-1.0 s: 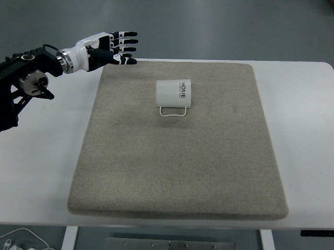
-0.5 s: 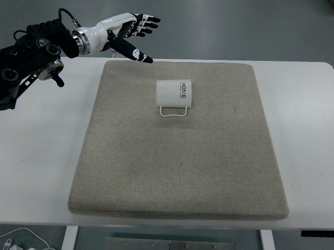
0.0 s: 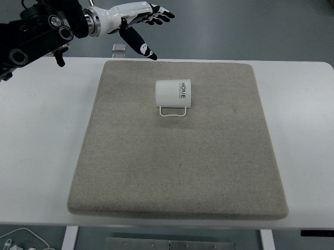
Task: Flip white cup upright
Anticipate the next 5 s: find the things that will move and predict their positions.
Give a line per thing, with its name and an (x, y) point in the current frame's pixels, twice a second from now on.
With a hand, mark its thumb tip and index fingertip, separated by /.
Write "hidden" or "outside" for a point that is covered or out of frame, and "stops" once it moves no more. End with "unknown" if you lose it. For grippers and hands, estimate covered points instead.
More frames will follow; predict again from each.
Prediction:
white HOME mug: (174, 95) (174, 95) (174, 95) (174, 95) (176, 92) (180, 86) (182, 78) (184, 68) (175, 75) (168, 84) (162, 89)
black and white robot hand: (156, 58)/(174, 16) (170, 84)/(189, 49) (176, 103)/(195, 72) (179, 109)/(196, 79) (181, 106)/(197, 77) (186, 100)/(201, 70) (188, 90)/(200, 57) (187, 79)/(196, 42) (177, 83)/(183, 47) (169, 90)/(173, 55) (163, 95)/(166, 62)

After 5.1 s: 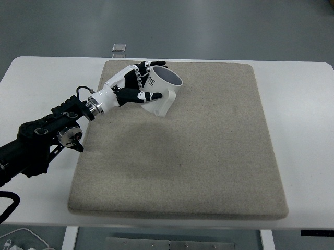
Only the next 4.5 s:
white HOME mug: (161, 90) (161, 89) (163, 91) (162, 100) (156, 109) stops
black and white robot hand: (162, 96)/(165, 63) (162, 94)/(165, 62) (163, 96)/(167, 63) (164, 102)/(169, 66) (163, 100)/(169, 65) (154, 82)/(159, 49) (140, 61)/(143, 32) (128, 48)/(128, 16) (121, 40)/(116, 10) (122, 43)/(116, 28)

